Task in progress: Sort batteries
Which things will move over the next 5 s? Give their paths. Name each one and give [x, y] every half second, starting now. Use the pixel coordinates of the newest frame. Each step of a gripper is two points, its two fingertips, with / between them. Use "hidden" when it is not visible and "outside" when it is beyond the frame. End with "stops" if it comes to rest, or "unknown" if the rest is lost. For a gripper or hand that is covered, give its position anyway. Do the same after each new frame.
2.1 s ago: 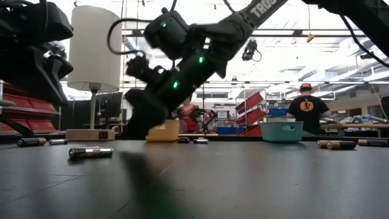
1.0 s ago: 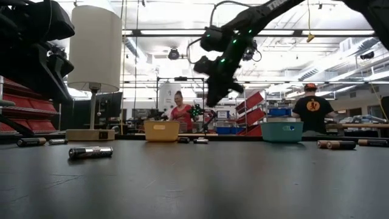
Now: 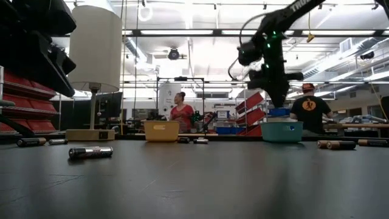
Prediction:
black and copper battery: [331, 144] [331, 144] [331, 144] [331, 144] [331, 144] [331, 144] [331, 144] [330, 144] [329, 145] [327, 145] [307, 131]
black and copper battery: [342, 145] [342, 145] [342, 145] [342, 145] [342, 145] [342, 145] [342, 145] [346, 146] [351, 147] [357, 147] [364, 148]
left gripper: [69, 97]/[75, 93] [68, 98]/[73, 95] [66, 99]/[71, 96] [63, 100]/[69, 97] [67, 96]/[72, 92] [68, 94]/[74, 91] [68, 94]/[74, 91] [65, 95]/[71, 91] [62, 96]/[68, 92] stops
right gripper: [277, 107]/[281, 107] [276, 118]/[281, 118] [276, 118]/[281, 118] [277, 102]/[280, 101] [316, 119]/[310, 115] [321, 134]/[311, 129] [323, 148]/[316, 141] [323, 150]/[317, 144] [321, 150]/[317, 145] [317, 149]/[314, 146] [299, 134]/[298, 132]

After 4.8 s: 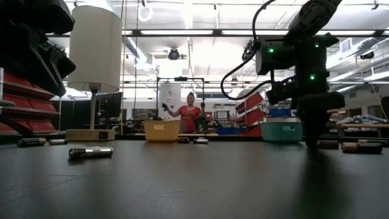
black and copper battery: [325, 145] [280, 111] [249, 139] stops
black and copper battery: [362, 148] [367, 148] [363, 148] [363, 148] [363, 148] [362, 148] [363, 148] [361, 148] [328, 128] [282, 102] [275, 102]
left gripper: [60, 96]/[66, 92] [62, 96]/[67, 92] [81, 87]/[87, 83] [90, 83]/[95, 79] [99, 80]/[103, 76] [102, 74]/[107, 69] [100, 75]/[105, 71] [102, 71]/[107, 67] [104, 68]/[108, 64] [102, 70]/[107, 65] [94, 77]/[99, 74]
right gripper: [312, 148]/[309, 146] [279, 113]/[281, 111] [266, 108]/[269, 106] [300, 117]/[297, 111] [335, 126]/[326, 116] [361, 141]/[349, 135] [366, 152]/[357, 146] [364, 155]/[358, 150] [330, 134]/[328, 130] [283, 106]/[285, 104] [274, 106]/[277, 105]

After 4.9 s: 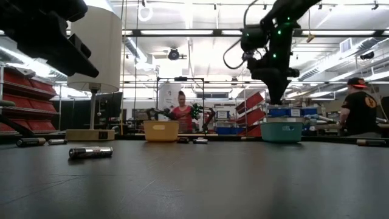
black and silver battery: [91, 153] [91, 153] [91, 153] [91, 153] [91, 153] [91, 153] [91, 153] [91, 153] [99, 153] [113, 147] [128, 137]
black and silver battery: [86, 151] [86, 151] [86, 151] [86, 151] [86, 151] [86, 151] [86, 151] [86, 151] [85, 151] [81, 150] [77, 149]
left gripper: [94, 77]/[99, 74] [94, 78]/[100, 74] [94, 78]/[100, 74] [91, 83]/[95, 78] [85, 85]/[90, 81] [83, 87]/[88, 84] [83, 87]/[89, 83] [83, 87]/[89, 83] [81, 88]/[86, 84] [82, 89]/[87, 85] [86, 89]/[91, 86]
right gripper: [274, 105]/[277, 104] [274, 110]/[280, 109] [270, 105]/[275, 104] [208, 92]/[211, 92] [131, 109]/[126, 103] [87, 127]/[85, 119] [88, 133]/[84, 127] [90, 156]/[87, 147] [102, 161]/[99, 153] [116, 153]/[113, 147] [130, 142]/[127, 137]

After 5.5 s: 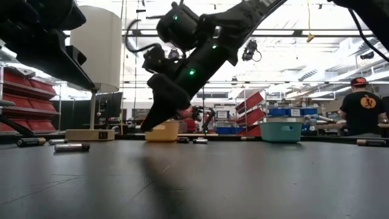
left gripper: [90, 90]/[95, 87] [87, 99]/[92, 95] [84, 100]/[89, 96] [85, 96]/[90, 92] [94, 99]/[100, 94] [98, 116]/[103, 111] [94, 132]/[100, 126] [92, 146]/[96, 139] [93, 151]/[97, 145] [99, 135]/[103, 128] [114, 108]/[118, 99]
right gripper: [143, 132]/[140, 128] [153, 111]/[154, 109] [161, 99]/[165, 100] [147, 78]/[148, 77] [139, 50]/[136, 46] [162, 35]/[160, 29] [165, 37]/[163, 32] [164, 37]/[162, 32] [164, 37]/[162, 32] [164, 38]/[163, 33] [165, 43]/[163, 37]

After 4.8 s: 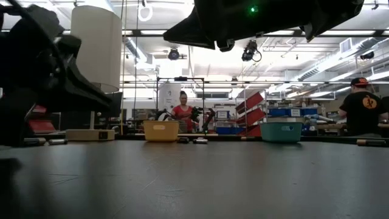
left gripper: [108, 111]/[112, 102] [123, 103]/[127, 94] [144, 113]/[149, 106] [160, 110]/[172, 108] [179, 102]/[181, 100] [123, 106]/[129, 103] [52, 118]/[61, 115] [26, 123]/[38, 121] [12, 127]/[27, 124] [0, 133]/[20, 129] [5, 142]/[31, 139]
right gripper: [165, 40]/[163, 35] [166, 46]/[163, 41] [183, 35]/[180, 30] [194, 29]/[191, 23] [196, 24]/[194, 18] [192, 20]/[190, 15] [188, 22]/[185, 17] [186, 22]/[184, 16] [185, 20]/[183, 15] stops

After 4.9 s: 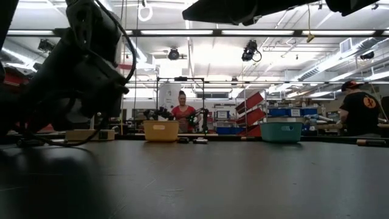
black and copper battery: [32, 142] [41, 144] [41, 144] [43, 144] [44, 144] [48, 144] [64, 145] [83, 144] stops
left gripper: [0, 141]/[26, 137] [27, 148]/[54, 146] [95, 123]/[109, 122] [69, 122]/[74, 118] [43, 146]/[51, 141] [45, 150]/[52, 146] [77, 141]/[82, 137] [107, 124]/[111, 120] [87, 119]/[92, 115] [79, 118]/[84, 114] [70, 116]/[76, 112]
right gripper: [184, 19]/[182, 13] [184, 19]/[182, 13] [185, 21]/[182, 15] [182, 12]/[180, 5] [182, 12]/[180, 5] [182, 12]/[180, 5] [178, 31]/[176, 24] [151, 81]/[148, 75] [107, 125]/[105, 120] [103, 124]/[101, 119] [99, 123]/[97, 118]

